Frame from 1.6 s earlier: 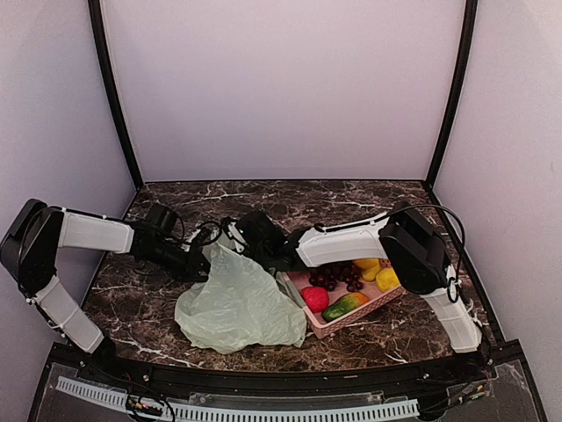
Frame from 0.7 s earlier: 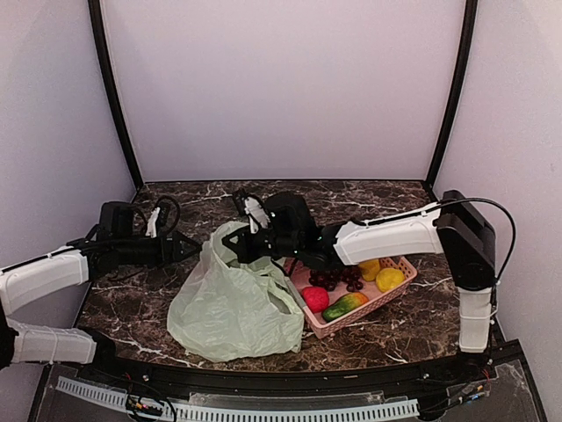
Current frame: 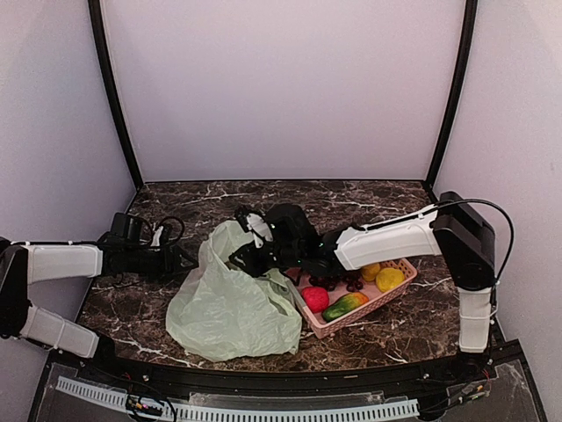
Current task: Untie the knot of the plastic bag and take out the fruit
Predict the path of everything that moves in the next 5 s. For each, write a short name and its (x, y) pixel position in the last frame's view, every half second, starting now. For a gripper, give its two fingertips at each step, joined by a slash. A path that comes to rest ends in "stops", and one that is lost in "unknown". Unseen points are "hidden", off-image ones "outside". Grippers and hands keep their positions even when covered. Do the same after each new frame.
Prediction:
pale green plastic bag: (234, 299) (231, 301) (233, 303) (241, 304) (241, 305) (240, 305) (233, 302) (226, 300) (222, 306) stops
robot's left gripper: (185, 272)/(197, 264) (193, 274)/(204, 267) (207, 272)/(208, 271) (207, 282)/(207, 282) (213, 285)/(213, 285) (209, 281)/(209, 281) (190, 270)/(190, 269) (173, 267)/(188, 262) (179, 250)/(196, 243) (184, 282)/(203, 275) (197, 281)/(199, 281)
robot's right gripper: (230, 260)/(236, 257) (218, 271)/(226, 267) (228, 270)/(237, 268) (224, 269)/(238, 266) (209, 277)/(227, 273) (226, 273)/(227, 273) (251, 235)/(251, 235) (226, 265)/(241, 258) (200, 291)/(205, 286) (198, 293)/(203, 289) (207, 279)/(225, 267)

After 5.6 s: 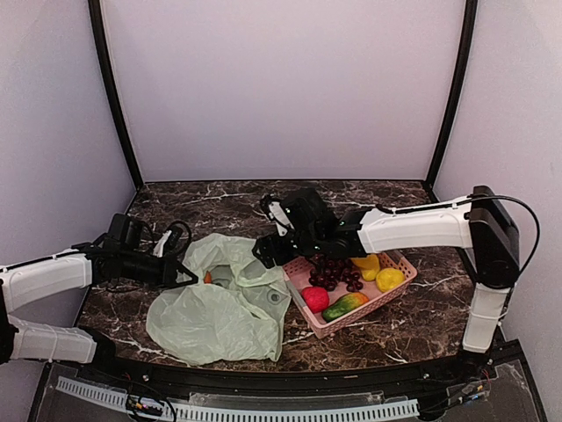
pale green plastic bag: (221, 302) (216, 284) (220, 290) (223, 295) (224, 296) (224, 296) (225, 296) (228, 291) (228, 284) stops
red-orange mango: (207, 286) (205, 270) (219, 278) (228, 283) (230, 284) (231, 283) (231, 283) (231, 280) (232, 276) stops
robot's left gripper: (197, 279)/(197, 279) (191, 252)/(192, 252) (187, 245)/(187, 246) (193, 260)/(193, 260) (200, 255)/(202, 256) (183, 240)/(202, 246) (192, 292)/(213, 284) (201, 293)/(212, 291) (184, 272)/(184, 272) (179, 234)/(203, 241) (216, 238)/(233, 251)
robot's right gripper: (253, 252)/(278, 241) (267, 239)/(267, 239) (287, 243)/(288, 243) (260, 260)/(287, 245) (227, 270)/(255, 249) (233, 246)/(263, 224) (234, 262)/(258, 242) (242, 254)/(256, 244) (273, 244)/(273, 244) (274, 237)/(274, 237) (268, 234)/(268, 234)

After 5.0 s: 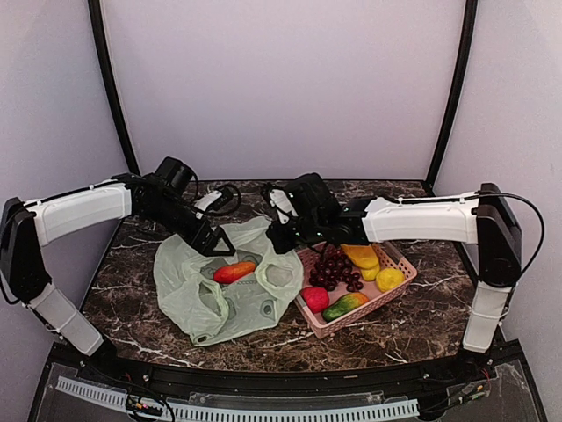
pale green plastic bag: (227, 280) (227, 282) (228, 285) (229, 294) (230, 299) (231, 298) (233, 297) (233, 297) (230, 292) (222, 281) (215, 271)
red-orange mango: (234, 273) (236, 272) (238, 274) (236, 284) (234, 289) (237, 288) (245, 284) (248, 273) (247, 274) (258, 272) (293, 279)
robot's left gripper: (217, 240)/(234, 253) (227, 251)/(231, 254) (231, 262)/(231, 263) (229, 281)/(230, 281) (227, 278)/(227, 278) (229, 282)/(229, 282) (230, 285)/(230, 285) (229, 275)/(229, 275) (226, 269)/(226, 269) (204, 235)/(205, 235) (168, 215)/(192, 211)
robot's right gripper: (268, 234)/(268, 234) (268, 237)/(268, 237) (262, 233)/(285, 226) (232, 260)/(244, 258) (229, 276)/(239, 274) (234, 281)/(252, 279) (232, 283)/(247, 281) (239, 269)/(250, 268) (238, 263)/(248, 260) (243, 239)/(252, 234) (323, 251)/(334, 251)

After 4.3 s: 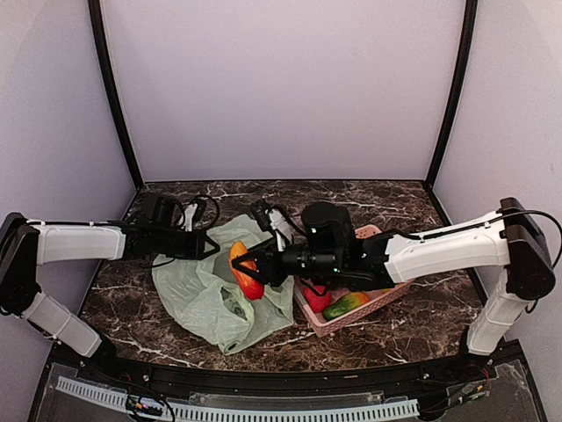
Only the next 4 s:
pale green plastic bag: (225, 284) (217, 274) (210, 264) (205, 257) stops
red-orange mango: (247, 270) (282, 277) (316, 284) (340, 288) stops
robot's left gripper: (218, 248)/(218, 248) (183, 230)/(197, 227) (143, 186)/(171, 187) (144, 199)/(173, 200) (144, 198)/(172, 198) (143, 188)/(169, 181) (110, 216)/(135, 206) (105, 234)/(133, 229) (108, 233)/(136, 229)
robot's right gripper: (234, 262)/(242, 257) (297, 237)/(308, 235) (340, 270)/(351, 272) (333, 273)/(357, 277) (321, 261)/(355, 263) (324, 210)/(357, 209) (400, 206)/(426, 211) (426, 227)/(454, 229) (425, 228)/(454, 227)

